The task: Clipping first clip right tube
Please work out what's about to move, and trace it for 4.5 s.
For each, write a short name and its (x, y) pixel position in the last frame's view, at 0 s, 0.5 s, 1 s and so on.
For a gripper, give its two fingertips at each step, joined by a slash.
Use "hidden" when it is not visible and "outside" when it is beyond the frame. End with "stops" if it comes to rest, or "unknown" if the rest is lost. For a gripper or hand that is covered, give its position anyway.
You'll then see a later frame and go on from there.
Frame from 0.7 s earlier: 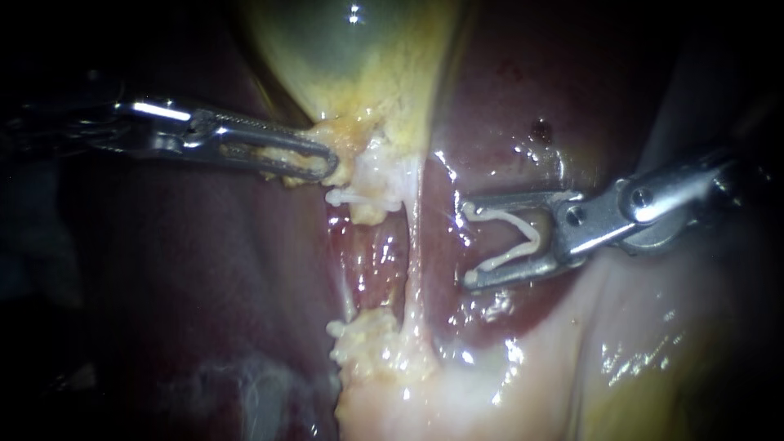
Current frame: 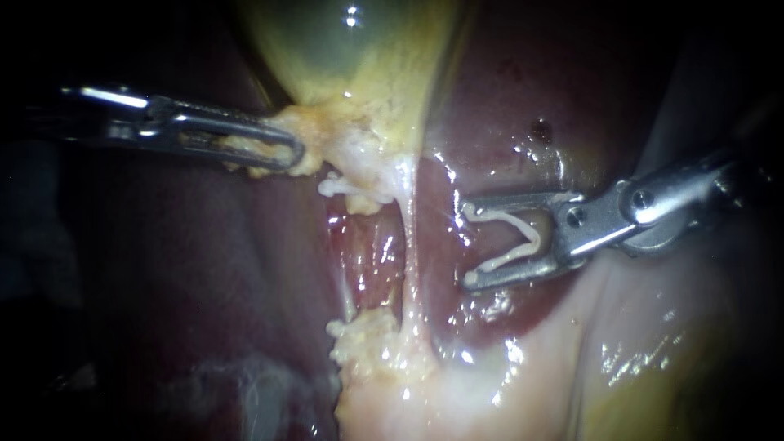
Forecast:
white surgical clip: (503, 241) (497, 249) (481, 258) (431, 277) (393, 295) (389, 305) (382, 320) (372, 333) (361, 331) (356, 333)
thin pink tissue tube: (410, 257) (399, 254) (391, 251) (391, 251) (391, 251) (392, 252) (384, 255) (374, 257) (368, 258) (368, 260)
closed white surgical clip: (356, 190) (339, 182) (326, 176) (328, 180) (328, 181) stops
left gripper: (303, 154)/(298, 143) (284, 151)/(278, 139) (269, 149)/(263, 137) (271, 154)/(265, 141) (273, 156)/(267, 143) stops
right gripper: (464, 202)/(466, 287) (457, 210)/(456, 290) (443, 222)/(438, 296) (400, 245)/(389, 310) (365, 267)/(353, 328) (358, 277)/(350, 338) (348, 292)/(342, 354) (337, 304)/(332, 367) (325, 305)/(319, 360) (317, 318)/(315, 349)

